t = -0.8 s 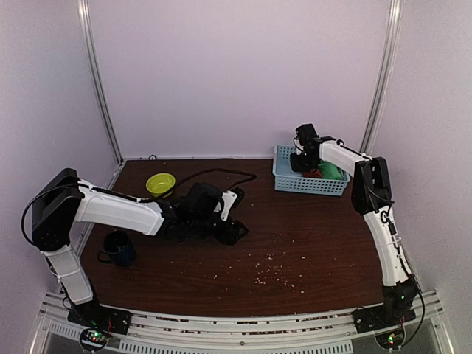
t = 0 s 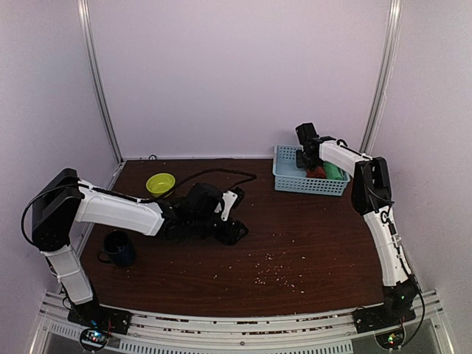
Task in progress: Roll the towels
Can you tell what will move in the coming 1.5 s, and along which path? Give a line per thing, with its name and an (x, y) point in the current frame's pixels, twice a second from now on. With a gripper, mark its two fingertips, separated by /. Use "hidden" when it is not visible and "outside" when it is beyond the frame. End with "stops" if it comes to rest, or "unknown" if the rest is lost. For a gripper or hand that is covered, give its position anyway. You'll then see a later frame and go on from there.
robot's left gripper: (234, 224)/(247, 232) (233, 223)/(246, 231) (220, 201)/(238, 212) (174, 149)/(200, 156)
robot's right gripper: (310, 163)/(310, 163) (309, 161)/(310, 161) (320, 118)/(321, 118) (322, 138)/(346, 138)

